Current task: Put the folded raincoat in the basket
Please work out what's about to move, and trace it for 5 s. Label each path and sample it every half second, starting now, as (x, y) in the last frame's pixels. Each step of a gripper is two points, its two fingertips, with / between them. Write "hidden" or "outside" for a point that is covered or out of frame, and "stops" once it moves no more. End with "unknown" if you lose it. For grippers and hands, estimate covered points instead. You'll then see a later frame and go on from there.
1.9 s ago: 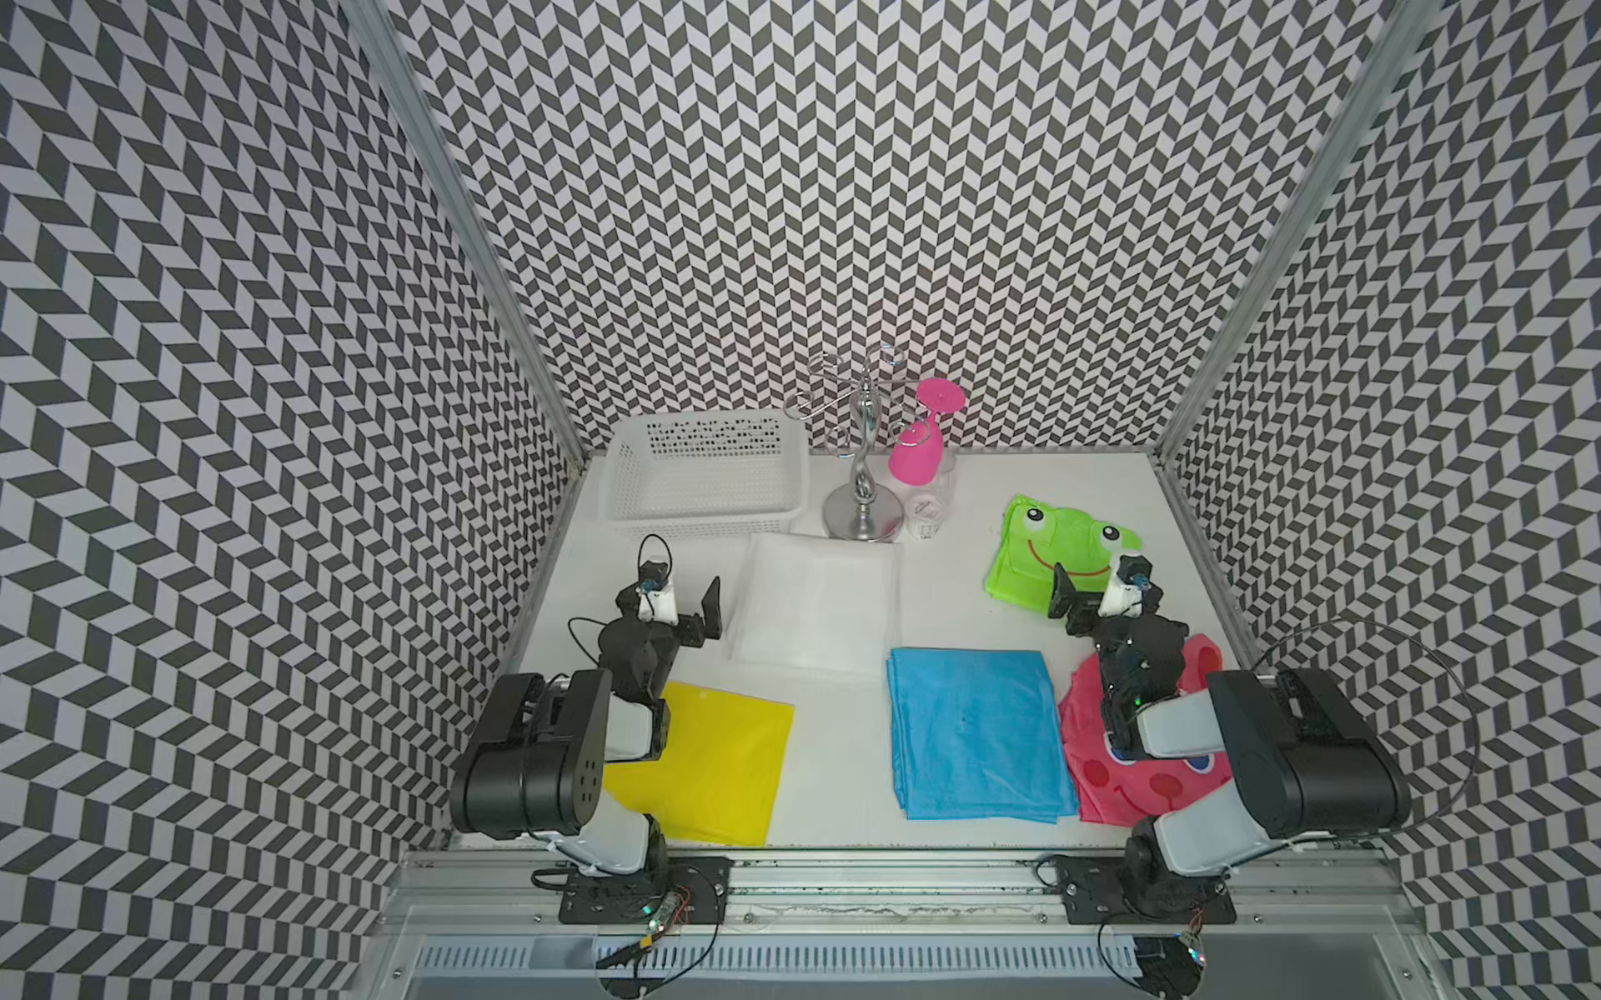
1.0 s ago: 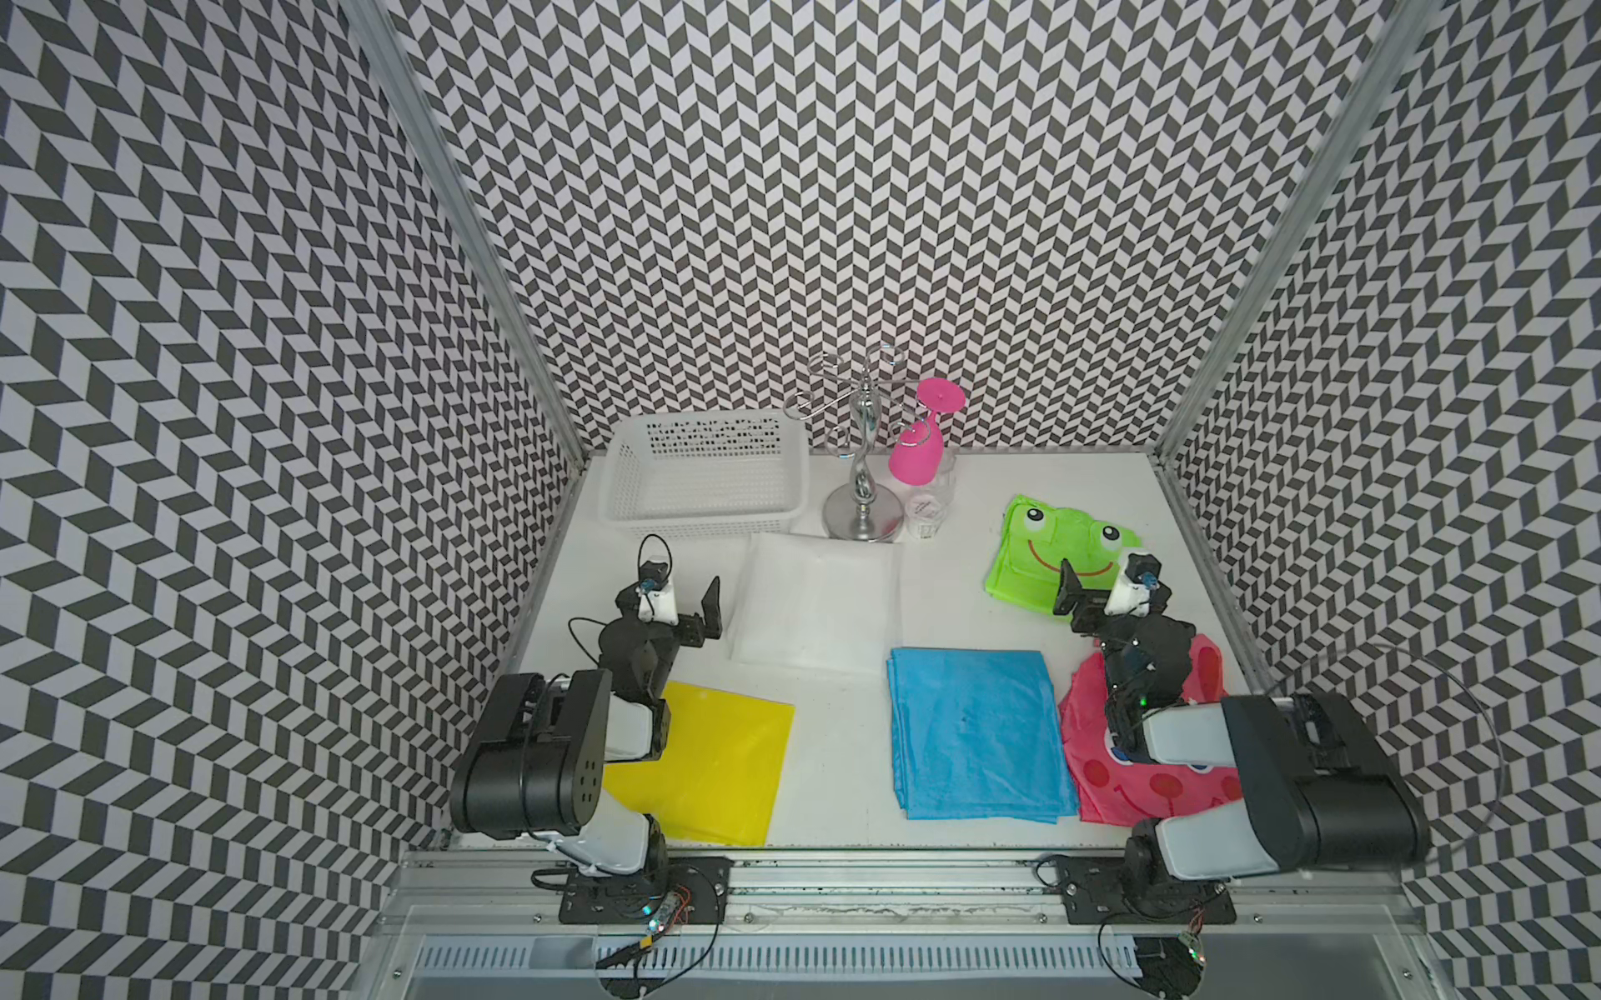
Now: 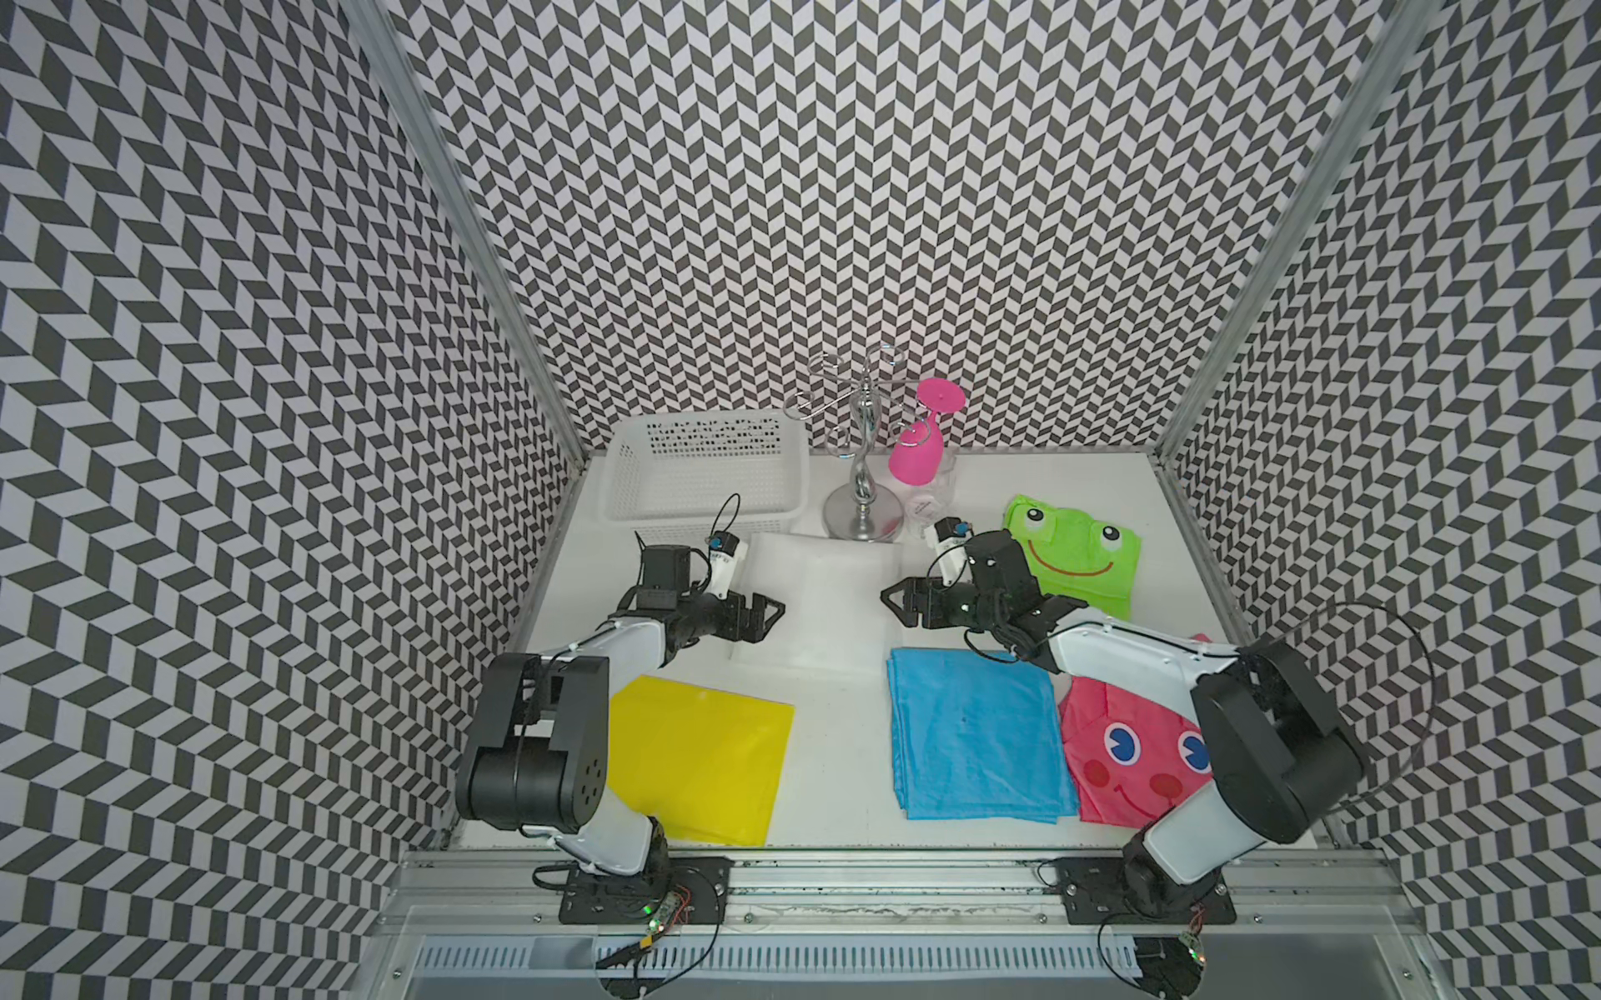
white folded raincoat: (816, 602) (816, 602) (795, 612) (782, 616) (781, 614) (776, 607) (780, 605) (788, 600) (799, 600) stops
robot's left gripper: (741, 598)/(784, 609) (747, 606)/(786, 614) (731, 616)/(769, 622) (691, 597)/(739, 615) (775, 605)/(792, 668) (783, 618)/(790, 686) (775, 619)/(778, 633) (774, 598)/(774, 601) (771, 580)/(772, 584) (776, 598)/(776, 601) (774, 601)/(774, 609)
robot's right gripper: (883, 595)/(918, 593) (876, 629)/(905, 630) (857, 646)/(864, 646) (829, 650)/(830, 650) (819, 629)/(820, 630) (816, 615)/(817, 616) (821, 620)/(821, 621) (825, 592)/(833, 606) (842, 637)/(871, 582) (808, 640)/(821, 573) (790, 617)/(790, 614)

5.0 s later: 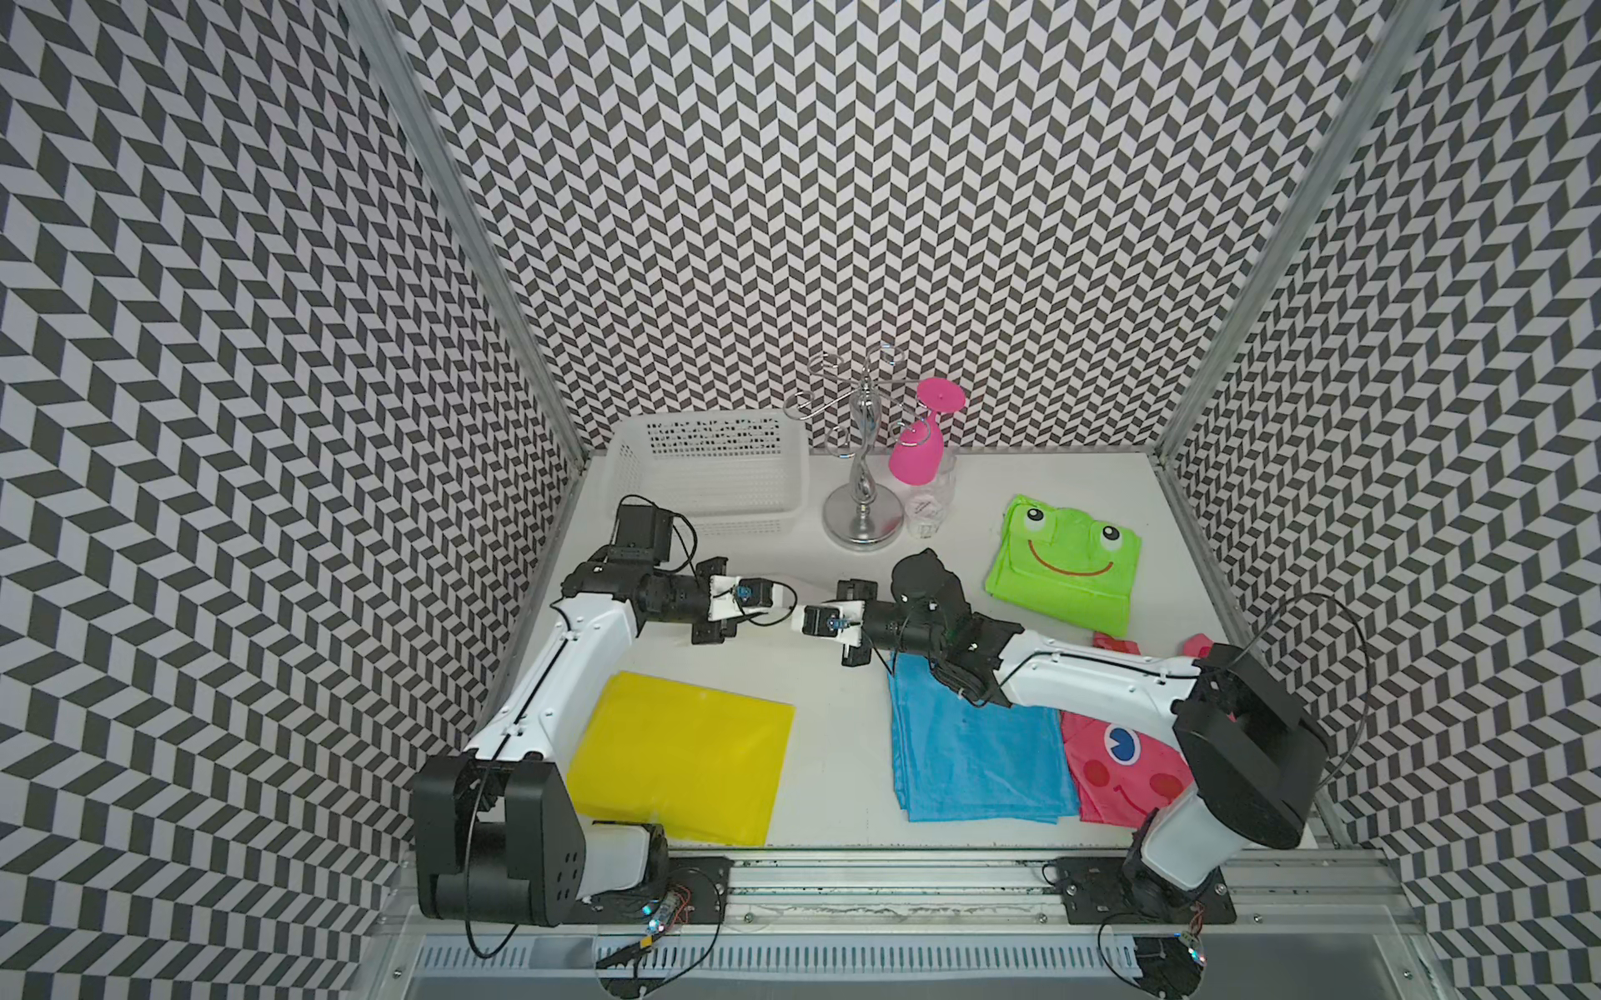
white folded raincoat: (803, 602) (798, 607) (791, 600) (724, 522) (598, 465) (611, 476) (621, 478) (625, 481) (624, 472) (635, 462) (705, 462)
white plastic basket: (705, 470) (705, 470) (705, 470) (705, 470) (705, 470) (705, 470) (706, 477) (708, 497) (708, 505) (703, 540) (708, 580)
robot's left gripper: (774, 601)/(774, 609) (769, 580)/(767, 641) (750, 585)/(750, 587) (642, 525)/(643, 528) (535, 482)/(538, 484) (549, 494)/(553, 496) (558, 495)/(561, 497) (560, 497)/(563, 500) (560, 497)/(563, 499) (571, 475)/(574, 477) (639, 470)/(641, 474)
robot's right gripper: (790, 617)/(790, 614) (811, 589)/(812, 586) (818, 594)/(822, 579) (816, 574)/(830, 529) (768, 535)/(784, 498) (747, 536)/(761, 504) (759, 569)/(765, 544) (769, 577)/(770, 563) (770, 580)/(771, 570) (762, 607)/(761, 599) (785, 658)/(782, 636)

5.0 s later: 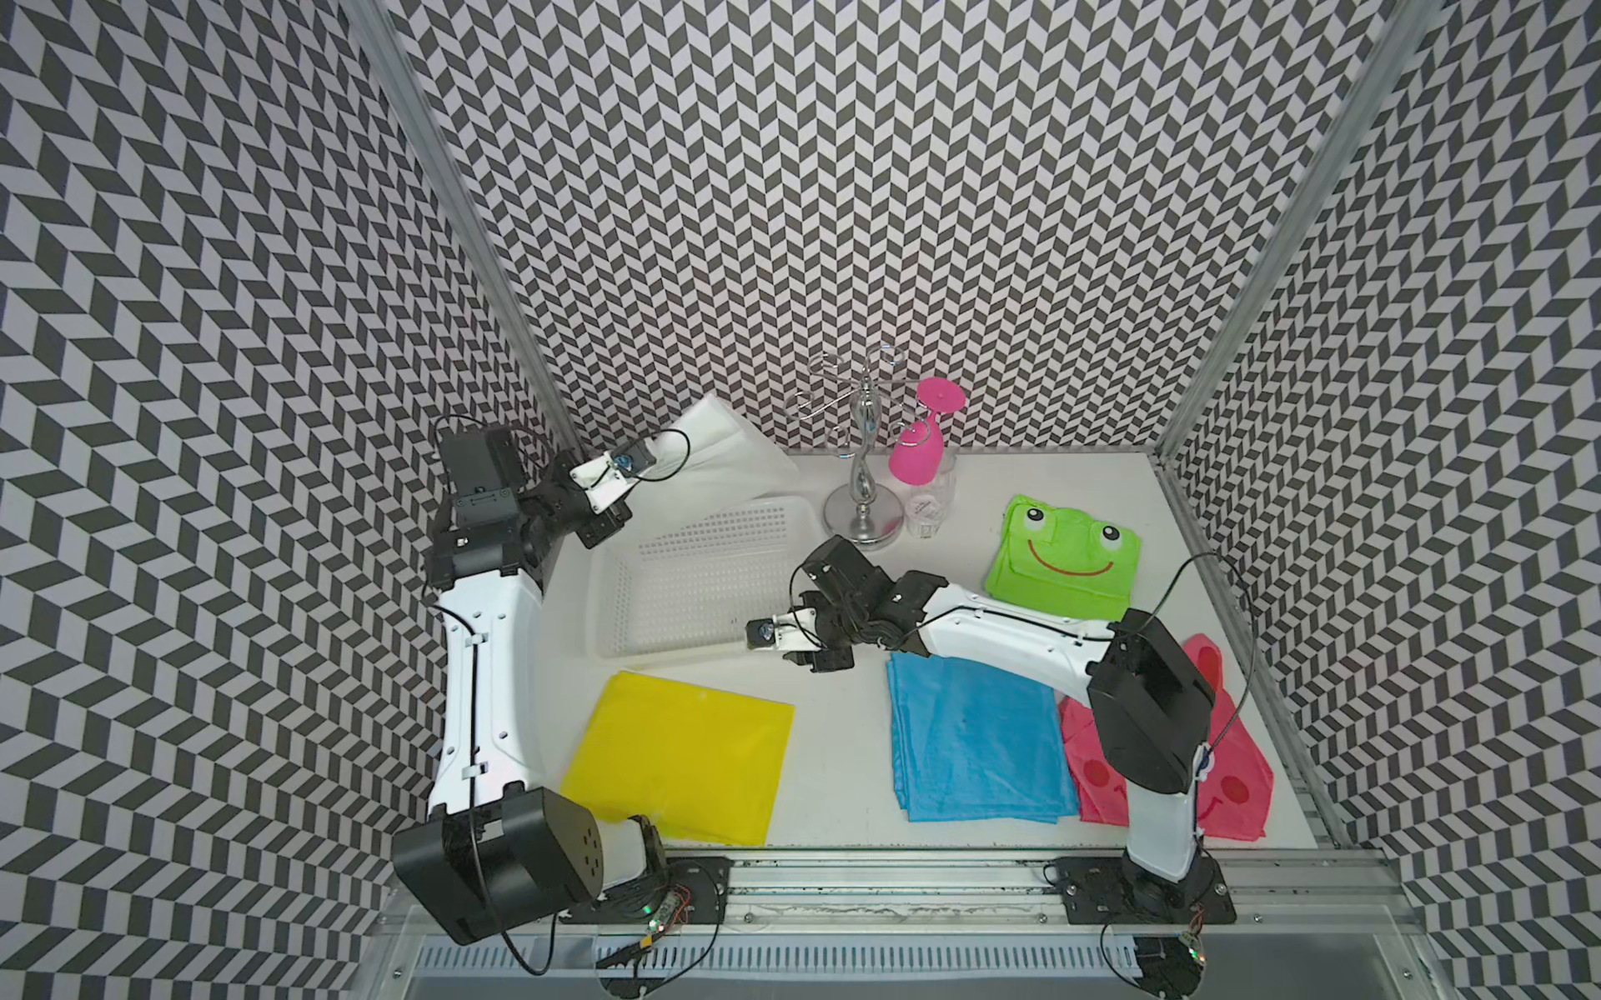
white folded raincoat: (705, 462) (720, 510) (708, 487) (698, 455) (715, 535) (713, 548) (713, 562) (708, 569) stops
robot's left gripper: (639, 470)/(641, 474) (663, 506)/(664, 509) (658, 482)/(660, 485) (655, 454)/(656, 457) (686, 542)/(687, 546) (691, 559)/(703, 601) (679, 545)/(701, 605) (659, 484)/(692, 539) (661, 488)/(686, 546) (671, 471)/(677, 532) (704, 510)/(694, 559)
robot's right gripper: (785, 658)/(782, 636) (830, 650)/(829, 615) (820, 581)/(832, 552) (815, 567)/(830, 541) (815, 564)/(830, 538) (815, 564)/(830, 539) (810, 570)/(827, 546) (776, 549)/(799, 530) (766, 531)/(789, 506) (769, 552)/(789, 507) (755, 529)/(773, 480)

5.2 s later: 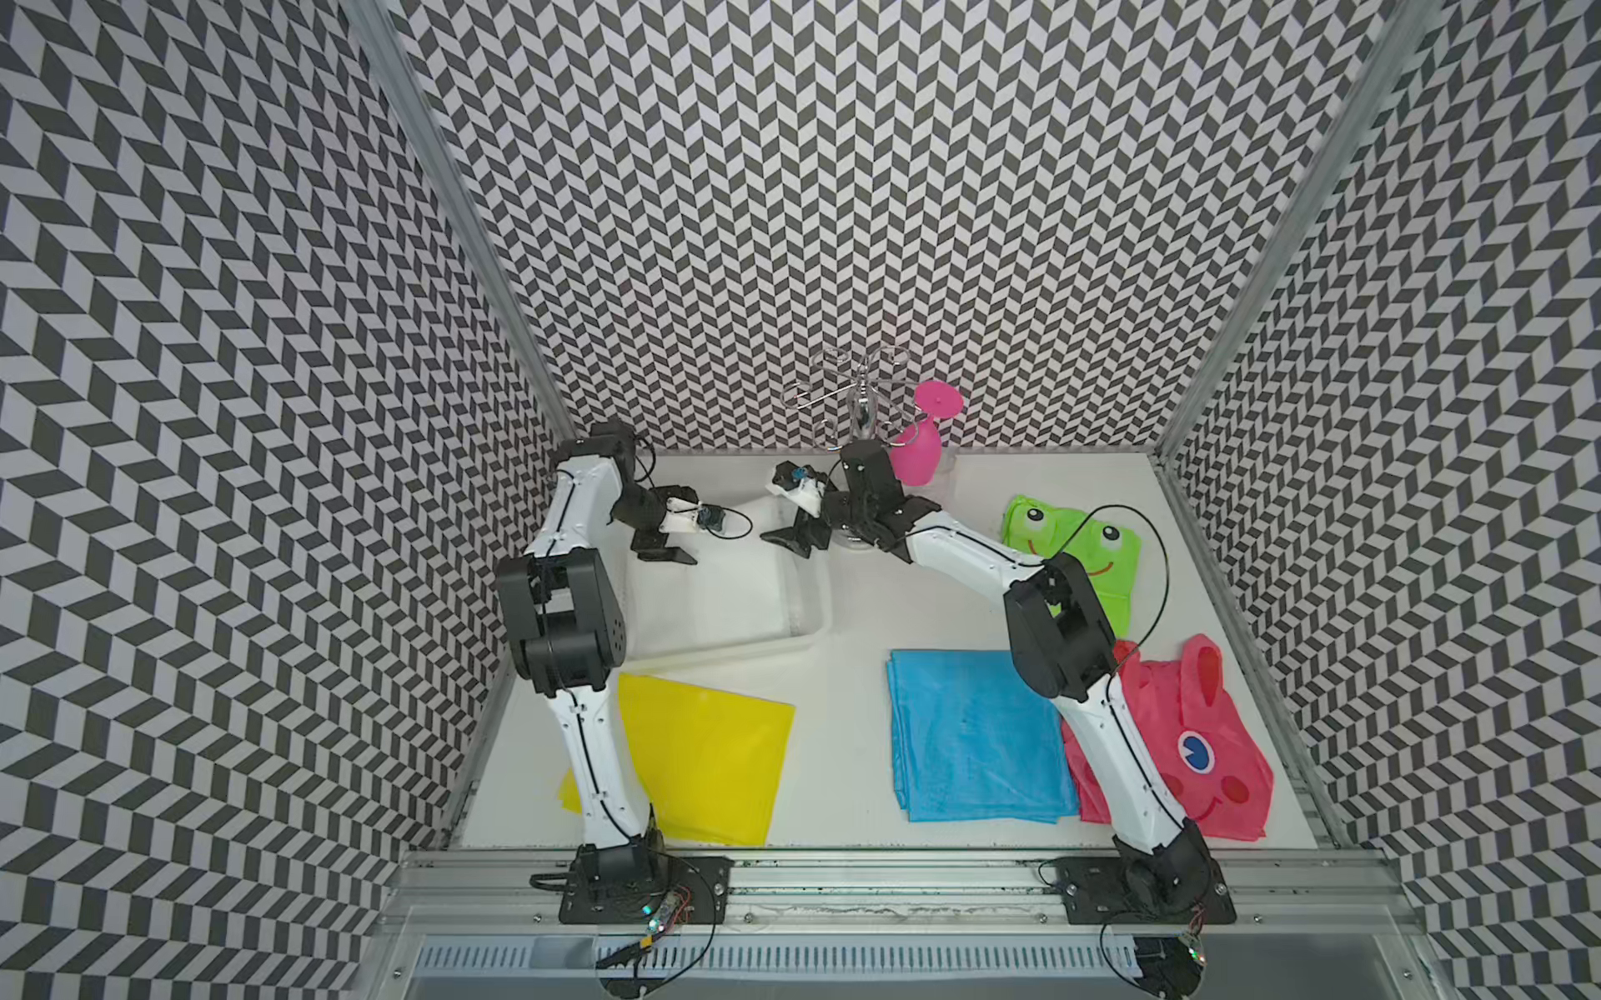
white folded raincoat: (710, 577) (710, 592) (708, 603) (705, 612) (706, 614) (713, 605) (712, 610) (705, 610) (722, 599) (737, 570) (755, 544)
white plastic basket: (710, 580) (718, 597) stops
robot's left gripper: (705, 522)/(694, 561) (707, 541)/(698, 564) (701, 560)/(700, 562) (687, 562)/(686, 564) (682, 565)/(679, 577) (682, 527)/(673, 589) (685, 516)/(677, 581) (664, 494)/(684, 553) (674, 507)/(692, 572) (705, 532)/(712, 599) (724, 545)/(724, 614)
robot's right gripper: (763, 533)/(777, 488) (770, 560)/(777, 519) (771, 589)/(774, 546) (759, 619)/(760, 582) (755, 605)/(756, 604) (754, 591)/(754, 590) (758, 601)/(759, 601) (761, 597)/(762, 597) (764, 577)/(764, 577) (771, 544)/(772, 544) (786, 511)/(786, 512)

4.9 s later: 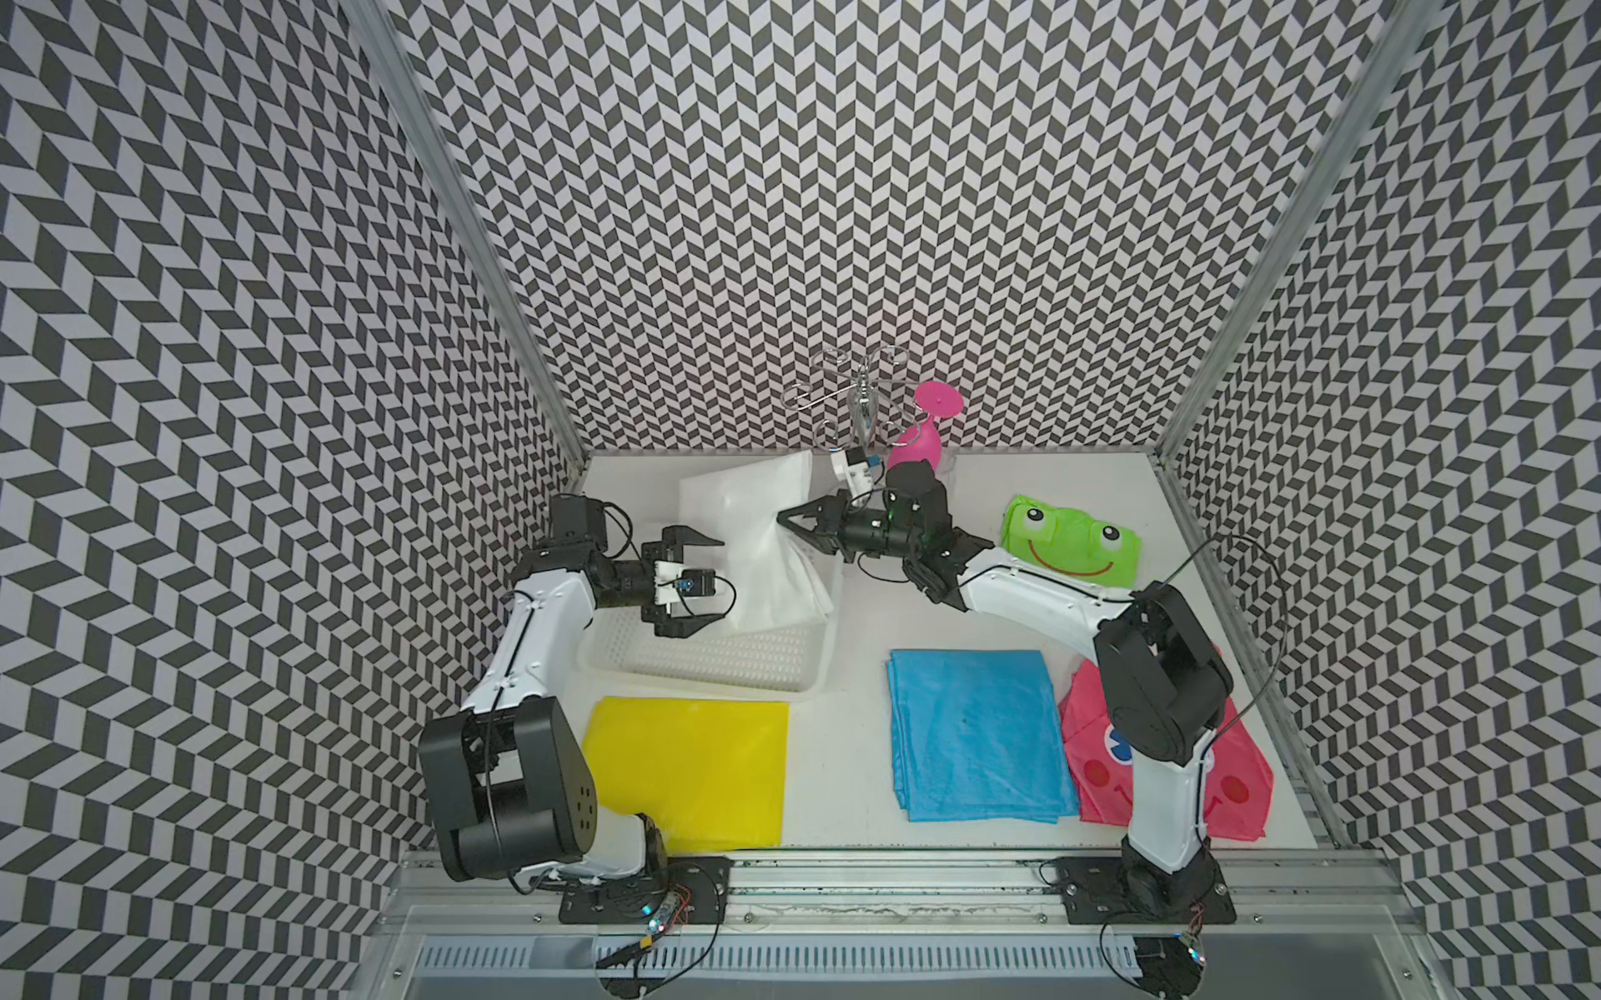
white folded raincoat: (753, 542) (765, 552) (704, 552) (641, 592) (670, 640) (706, 626) (717, 625) (728, 627) (717, 626) stops
robot's left gripper: (721, 544)/(722, 613) (698, 535)/(706, 605) (574, 478)/(620, 541) (499, 450)/(569, 495) (604, 489)/(652, 542) (653, 545)/(681, 603) (676, 571)/(698, 627) (713, 585)/(732, 640) (639, 553)/(671, 596) (644, 618)/(656, 642) (661, 643)/(661, 644)
robot's right gripper: (780, 516)/(781, 516) (796, 526)/(796, 528) (733, 511)/(733, 512) (661, 538)/(661, 540) (721, 594)/(721, 596) (749, 589)/(749, 590) (738, 587)/(748, 599) (766, 566)/(785, 576) (762, 584)/(780, 570) (756, 658)/(759, 642) (747, 669)/(749, 658)

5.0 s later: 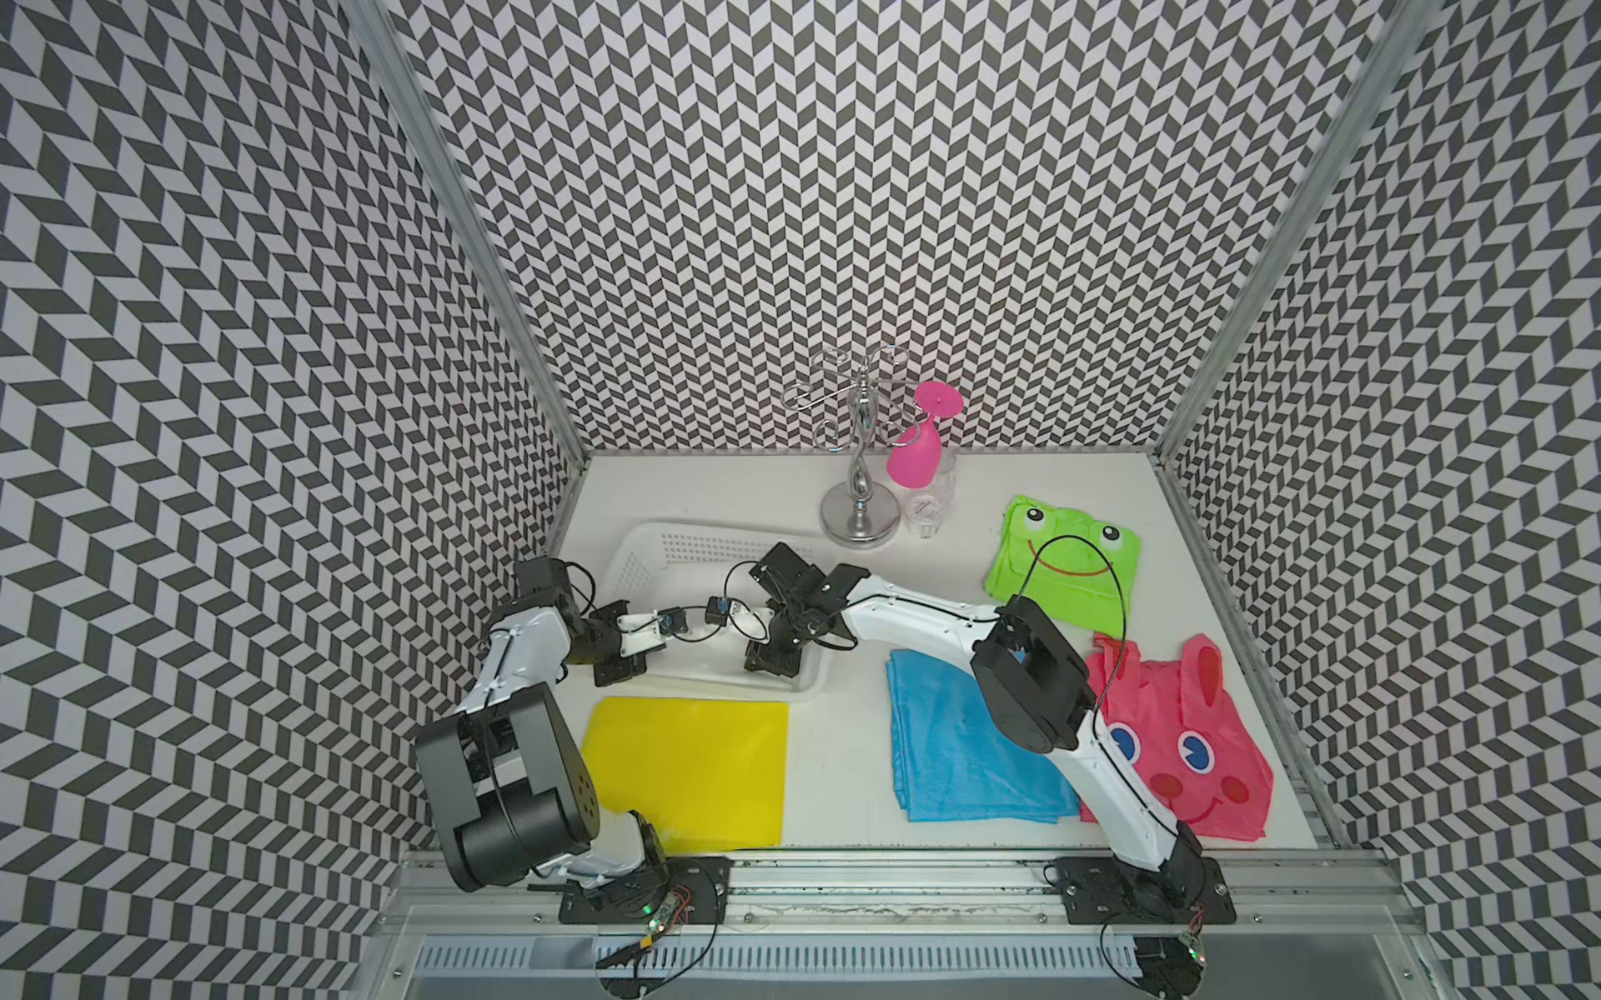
white folded raincoat: (713, 627) (720, 625) (737, 618) (738, 602) stops
robot's left gripper: (661, 645)/(661, 646) (654, 653)/(653, 654) (671, 659)/(671, 660) (658, 611)/(657, 618) (622, 556)/(633, 589) (587, 556)/(629, 580) (581, 669)/(629, 683) (577, 748)/(626, 759) (574, 740)/(619, 752) (583, 733)/(626, 752) (554, 643)/(601, 671)
robot's right gripper: (746, 668)/(749, 657) (753, 638)/(760, 627) (736, 557)/(744, 553) (758, 574)/(767, 570) (762, 573)/(774, 565) (821, 610)/(868, 567) (829, 801)/(810, 725) (785, 815)/(750, 772) (765, 807)/(744, 788) (755, 808)/(754, 807) (737, 740)/(737, 738)

